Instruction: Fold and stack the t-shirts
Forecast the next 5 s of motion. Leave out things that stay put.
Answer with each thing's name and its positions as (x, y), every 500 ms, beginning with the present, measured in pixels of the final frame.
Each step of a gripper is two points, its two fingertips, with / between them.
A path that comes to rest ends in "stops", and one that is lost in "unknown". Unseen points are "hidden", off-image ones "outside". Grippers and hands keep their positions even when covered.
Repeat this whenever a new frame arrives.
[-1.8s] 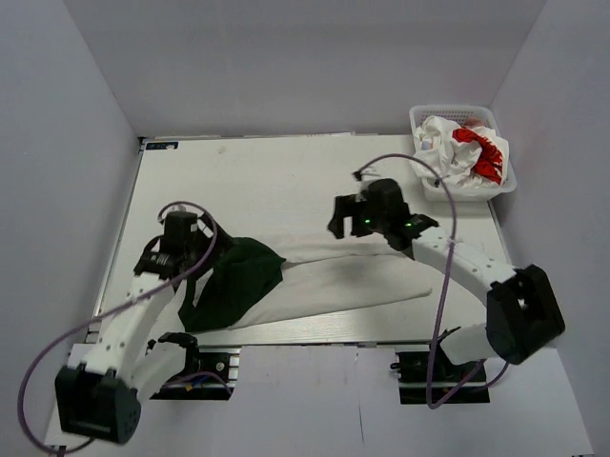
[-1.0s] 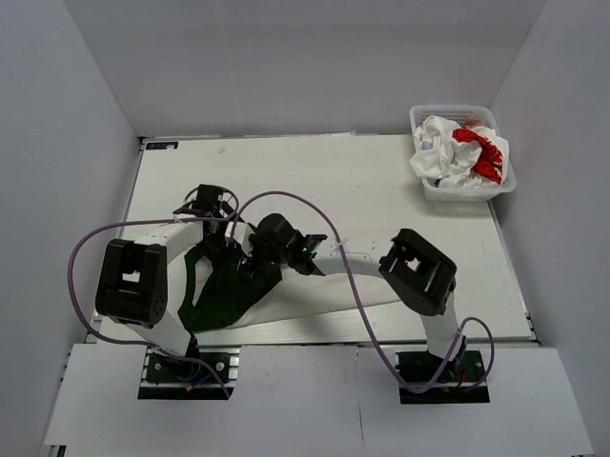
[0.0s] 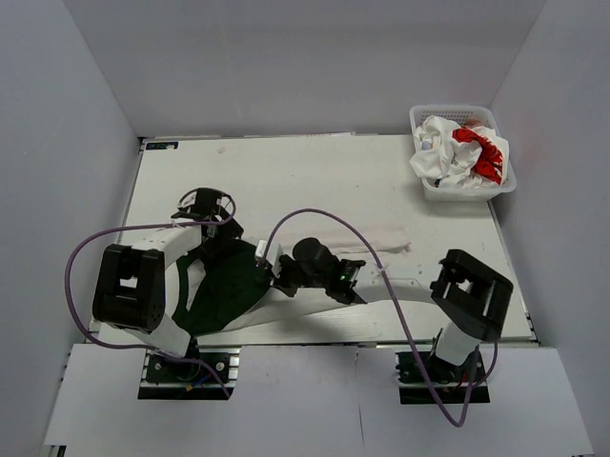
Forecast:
white and dark green t-shirt: (289, 278) (291, 279) (292, 279) (292, 279) (292, 279) (297, 273) (306, 253) (317, 218) stops
robot's left gripper: (215, 257)/(237, 237) (212, 259)/(235, 241) (217, 247)/(242, 229) (261, 293)/(282, 283) (272, 313)/(291, 308) (241, 290)/(268, 276) (258, 230)/(283, 217) (305, 159)/(326, 153) (311, 159)/(331, 157) (293, 203)/(317, 202) (269, 309)/(295, 305)
robot's right gripper: (262, 282)/(262, 282) (289, 309)/(298, 290) (315, 253)/(343, 247) (361, 233)/(388, 241) (369, 225)/(395, 235) (360, 224)/(385, 231) (357, 253)/(381, 260) (320, 314)/(341, 300) (317, 310)/(338, 294) (331, 300)/(357, 290) (346, 315)/(372, 309)

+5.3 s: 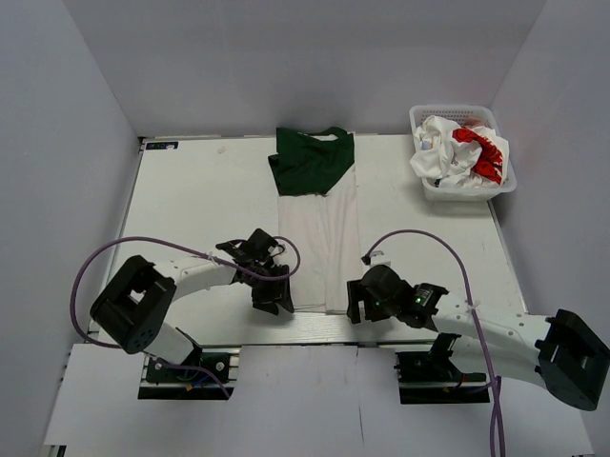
white and dark green t-shirt: (317, 219) (317, 217) (316, 201) (317, 188) (316, 185) (316, 184) (316, 184) (316, 184) (316, 184) (316, 184) (319, 206)
robot's left gripper: (278, 312)/(293, 310) (288, 310)/(288, 310) (297, 266)/(297, 266) (293, 204)/(293, 204) (287, 197)/(287, 197) (263, 197)/(291, 188) (261, 218)/(288, 211) (262, 230)/(288, 222) (279, 232)/(285, 230) (284, 233)/(284, 233) (287, 255)/(287, 255)
robot's right gripper: (348, 313)/(373, 307) (353, 306)/(353, 306) (346, 265)/(346, 265) (342, 203)/(342, 203) (342, 192)/(342, 192) (330, 189)/(357, 191) (307, 194)/(331, 194) (308, 175)/(332, 175) (349, 225)/(375, 228) (352, 233)/(360, 234) (361, 254)/(361, 254)

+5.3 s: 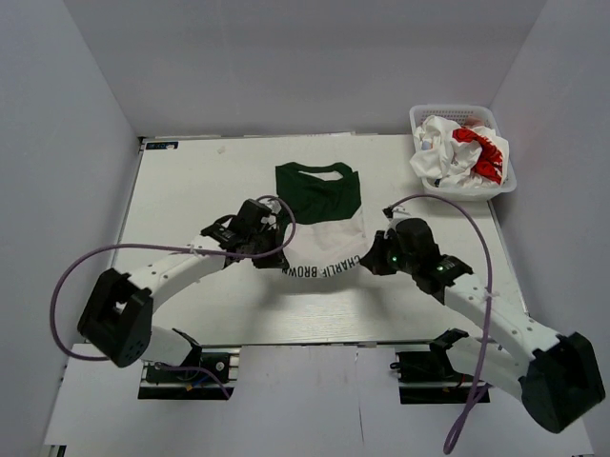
white and dark green t-shirt: (320, 220) (320, 207) (319, 191) (317, 182) (316, 181) (317, 182) (317, 183) (317, 184) (317, 184) (272, 181) (222, 176)
robot's left gripper: (288, 265)/(288, 265) (287, 210)/(287, 210) (278, 172)/(278, 172) (285, 163)/(285, 163) (277, 163)/(300, 154) (289, 178)/(311, 169) (282, 190)/(305, 181) (271, 186)/(296, 183) (288, 188)/(290, 188) (240, 185)/(240, 185) (172, 174)/(172, 174)
robot's right gripper: (362, 261)/(362, 261) (362, 214)/(362, 214) (359, 170)/(359, 170) (358, 162)/(358, 162) (344, 156)/(367, 162) (315, 187)/(335, 192) (328, 203)/(346, 209) (342, 195)/(364, 193) (371, 206)/(398, 206) (397, 212)/(428, 215) (396, 215)/(425, 218)

